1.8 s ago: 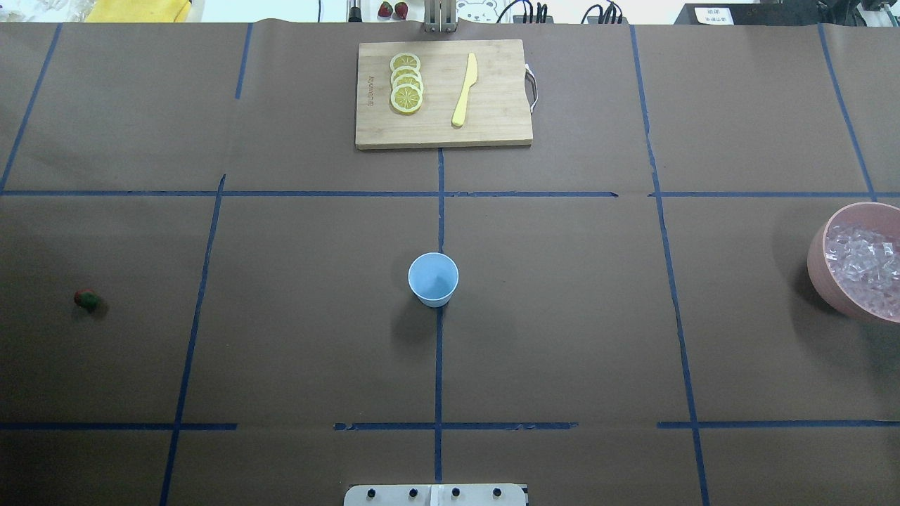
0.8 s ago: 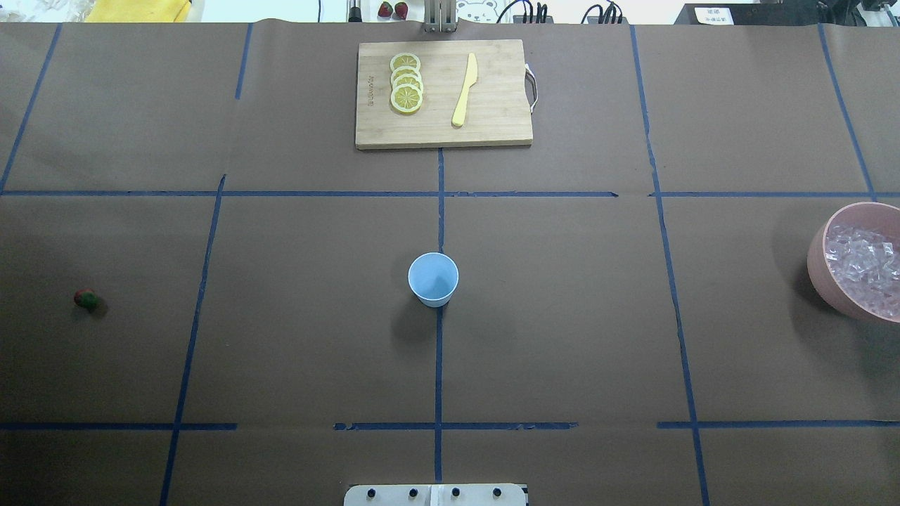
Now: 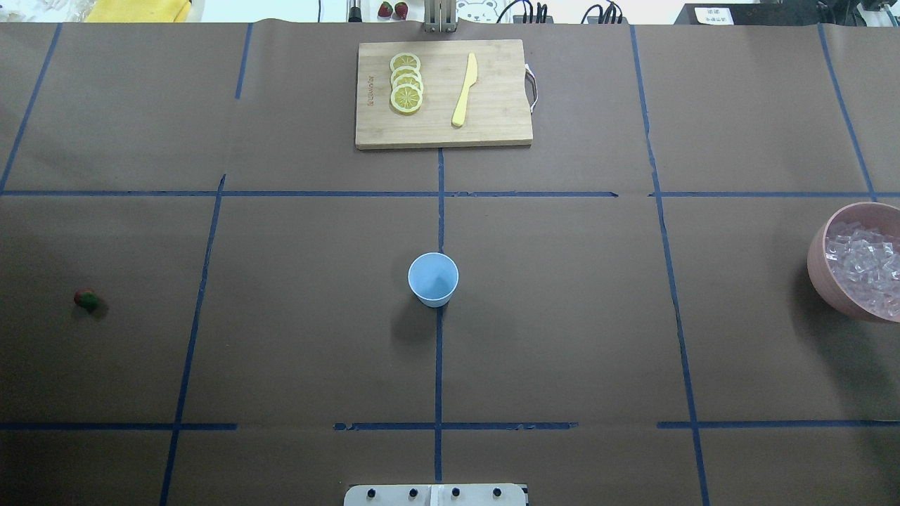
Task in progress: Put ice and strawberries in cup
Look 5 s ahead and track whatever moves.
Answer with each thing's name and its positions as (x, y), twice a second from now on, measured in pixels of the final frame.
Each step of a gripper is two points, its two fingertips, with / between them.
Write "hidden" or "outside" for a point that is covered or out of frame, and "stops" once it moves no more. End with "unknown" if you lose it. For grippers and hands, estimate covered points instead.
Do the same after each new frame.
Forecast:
robot's right gripper: outside (869, 240)/outside (834, 245)/(869, 214) (832, 254)/(856, 214) (853, 275)/(857, 227) (852, 287)/(850, 238) (847, 291)/(844, 243) (845, 291)/(842, 248) (844, 290)/(841, 253) (841, 278)/(840, 266) (845, 274)/(845, 262)

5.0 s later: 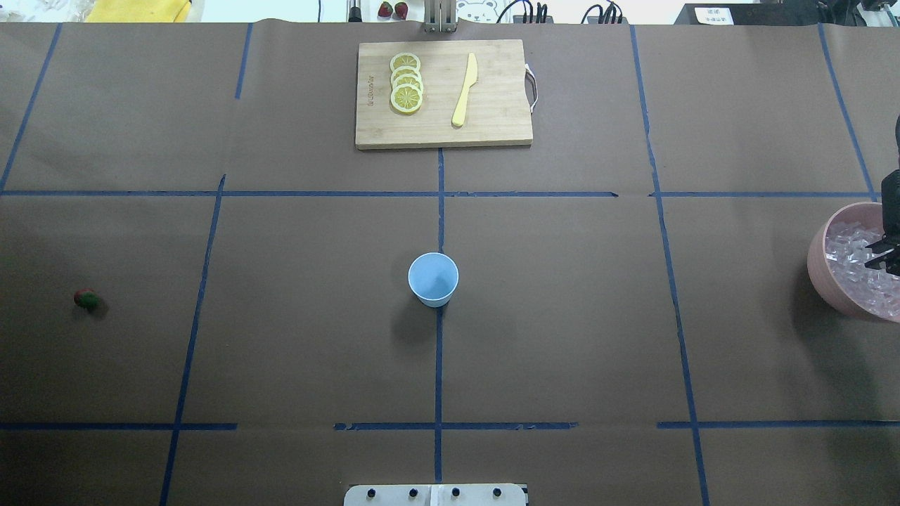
clear ice cube: (868, 256) (880, 243) (890, 231) (880, 218) (828, 193) (765, 170) (663, 177) (541, 207) hidden hidden hidden
robot's right gripper: (846, 274)/(845, 262) (866, 266)/(867, 255) (871, 253)/(878, 246) (871, 246)/(882, 244) (837, 225)/(849, 225) (750, 194)/(762, 194) (642, 205)/(656, 204) (537, 226)/(552, 226) (443, 247)/(459, 248) (411, 273)/(426, 273) (409, 281)/(427, 281)

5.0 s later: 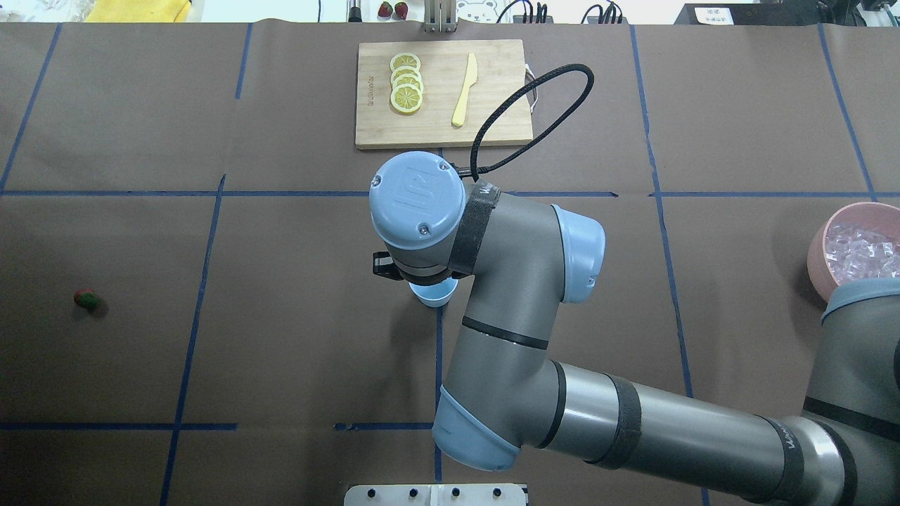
robot's right gripper: (409, 281)/(428, 281) (393, 280)/(448, 278) (420, 263)/(482, 260) (543, 249)/(602, 237) (682, 230)/(734, 213) (825, 246)/(871, 224) (868, 263)/outside (863, 267)/outside (847, 267)/(885, 247) (836, 261)/(870, 244) (839, 262)/(867, 248)

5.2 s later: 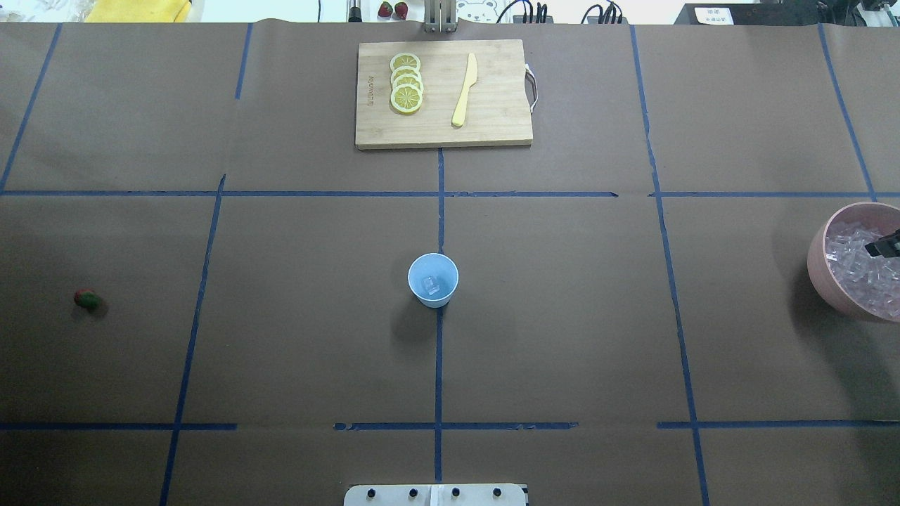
clear ice cube: (875, 257) (877, 251) (894, 225) (886, 193) (717, 198) (570, 226) (459, 244) (436, 262) (433, 277) (432, 290) (432, 290)
robot's right gripper: (842, 261)/(859, 252) (846, 253)/(855, 248) (868, 225)/(879, 221) (854, 195)/(867, 191) (693, 200)/(706, 198) (549, 227)/(564, 227) (441, 246)/(456, 247) (415, 261)/(430, 261) (409, 262)/(440, 263) (392, 258)/(454, 260) (424, 249)/(488, 249)

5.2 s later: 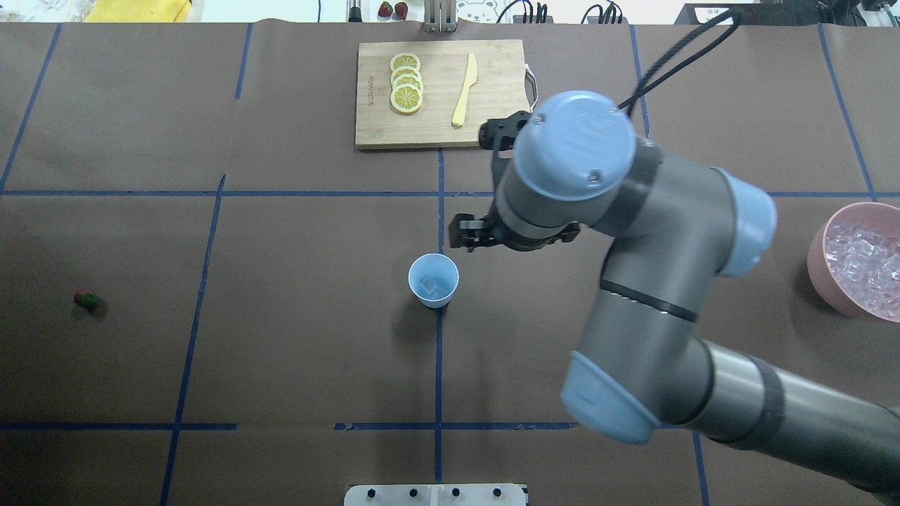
robot's right gripper: (459, 249)/(521, 246) (618, 231)/(676, 217) (773, 220)/(826, 199) (893, 235)/outside outside (897, 251)/outside (870, 264)/outside (861, 273)/(899, 249) (850, 277)/(886, 255) (848, 280)/(881, 259) (849, 274)/(867, 262)

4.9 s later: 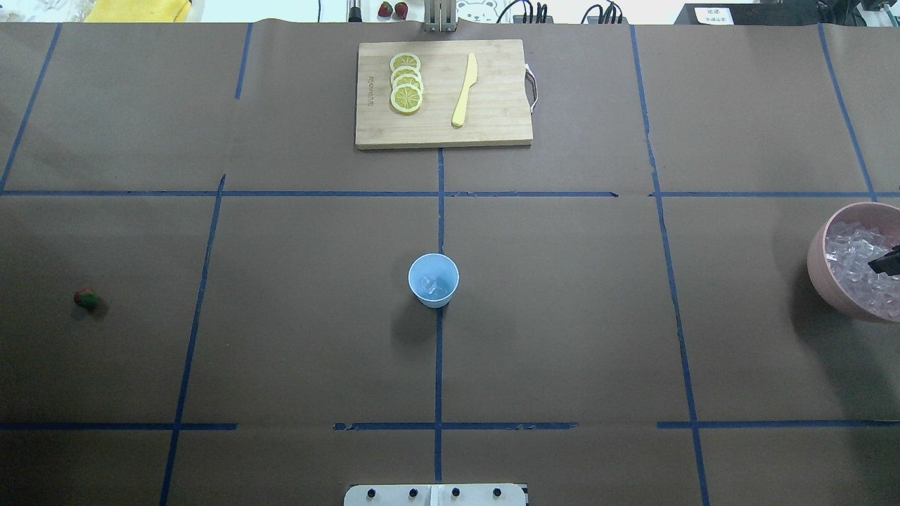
clear ice cube: (877, 275) (882, 264) (878, 247) (807, 228) (678, 229) (547, 246) (458, 271) (437, 286) stops
robot's right gripper: (847, 277)/(872, 261) (851, 267)/(862, 260) (852, 245)/(865, 241) (789, 220)/(803, 219) (643, 221)/(659, 221) (523, 240)/(540, 240) (429, 263)/(446, 264) (416, 272)/(434, 274) (400, 269)/(447, 272) (397, 260)/(457, 264) (428, 226)/(488, 231)

